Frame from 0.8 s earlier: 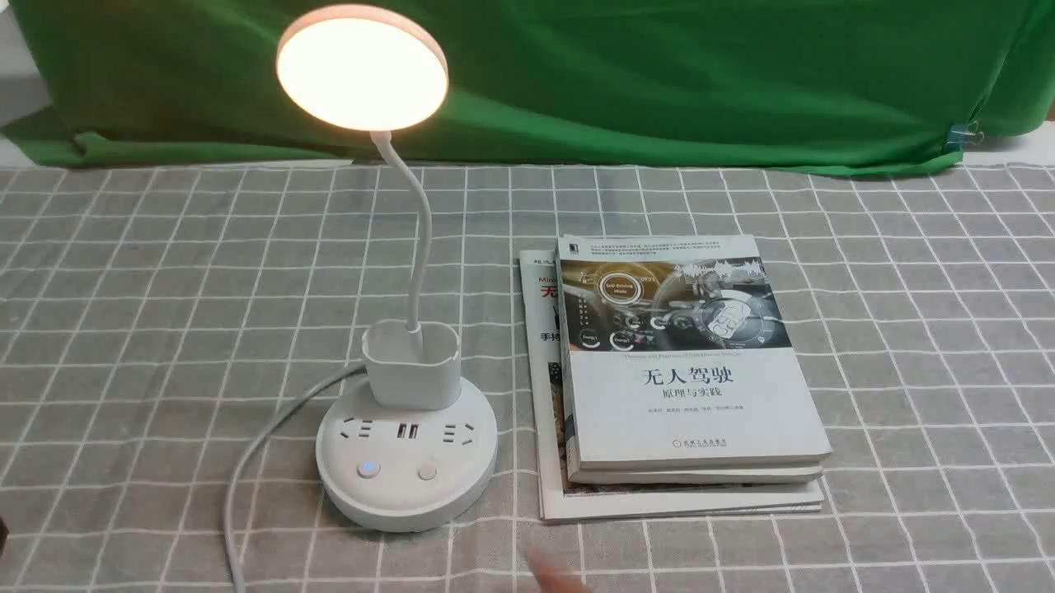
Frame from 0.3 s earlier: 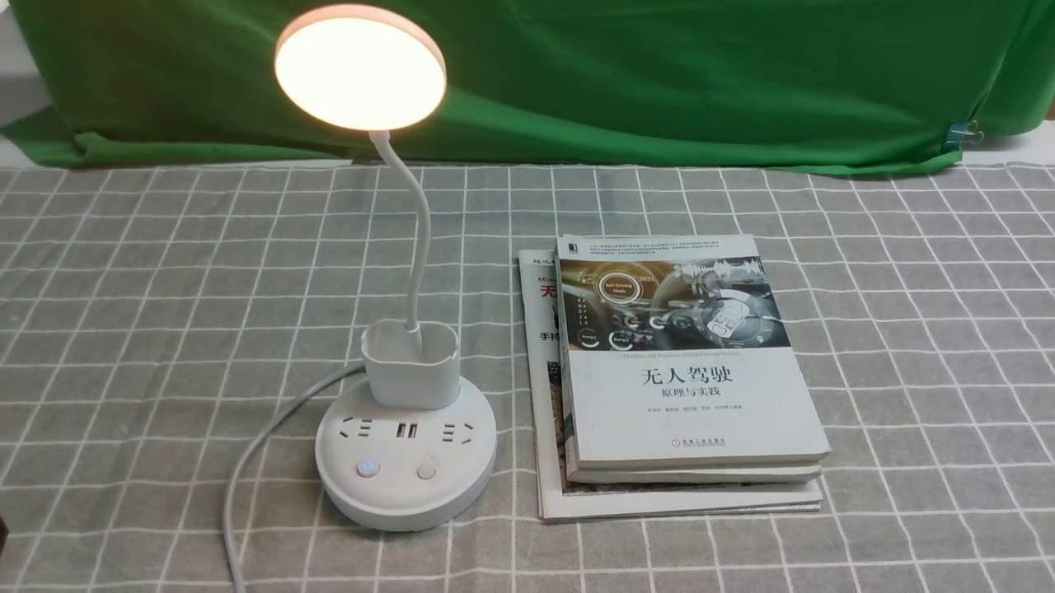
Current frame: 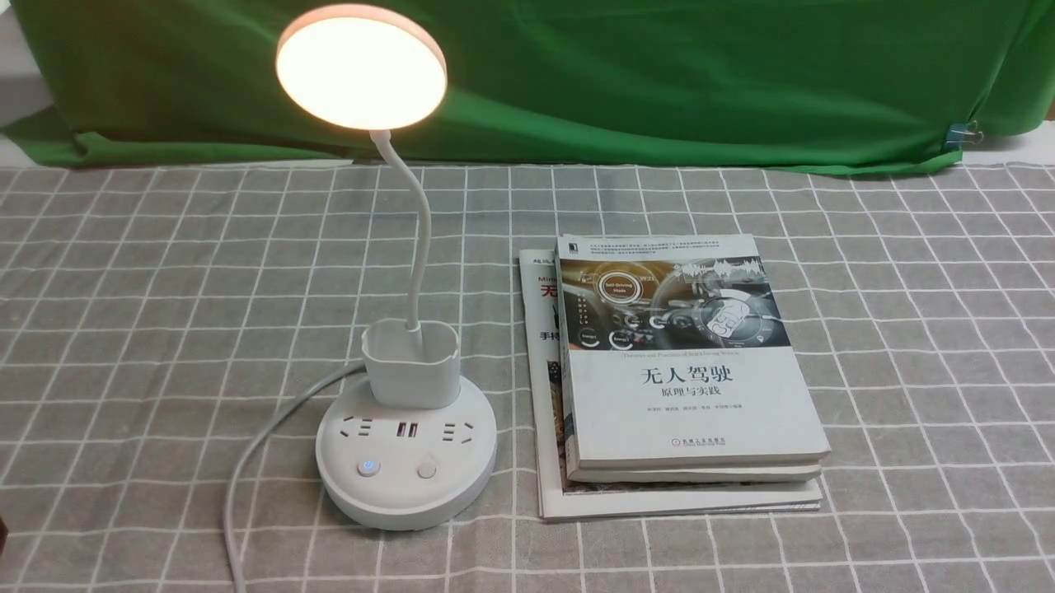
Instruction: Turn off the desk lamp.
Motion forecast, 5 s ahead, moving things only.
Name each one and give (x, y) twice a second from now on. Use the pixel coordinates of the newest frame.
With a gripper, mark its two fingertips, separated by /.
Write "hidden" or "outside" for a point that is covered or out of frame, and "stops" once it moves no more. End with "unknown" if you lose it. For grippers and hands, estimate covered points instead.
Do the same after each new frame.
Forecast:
robot's left gripper: outside outside outside outside (71, 429)/(71, 429) (415, 445)/(415, 445) (440, 467)/(440, 467) (438, 462)/(438, 462) (434, 451)/(434, 451) (440, 451)/(440, 451) (430, 458)/(430, 458)

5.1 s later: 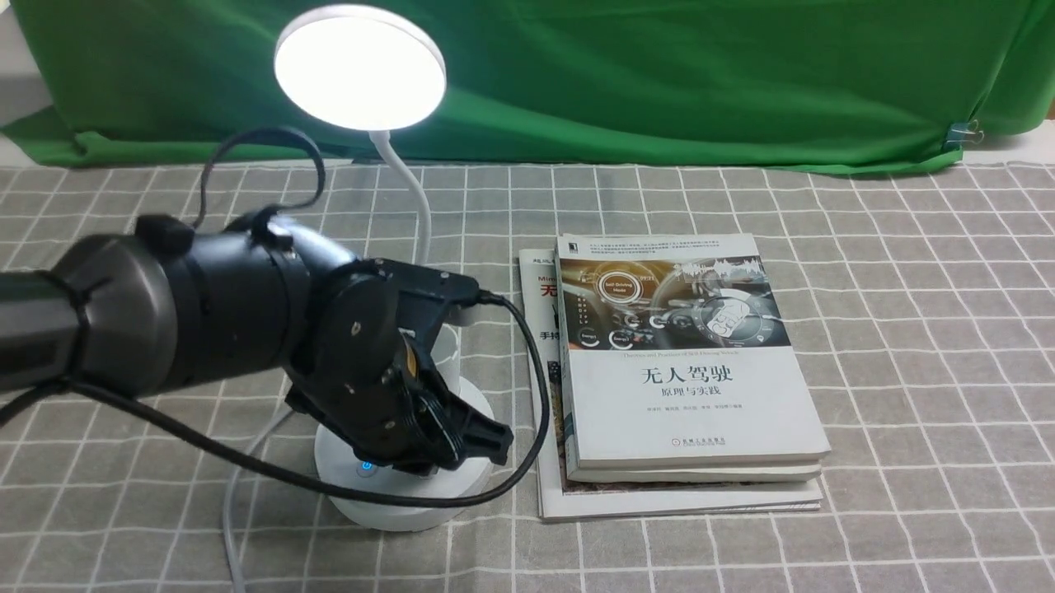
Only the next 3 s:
robot's left gripper: (432, 461)/(432, 461) (439, 451)/(439, 451) (435, 448)/(435, 448) (431, 458)/(431, 458) (369, 447)/(369, 447) (292, 478)/(292, 478) (225, 453)/(225, 453)

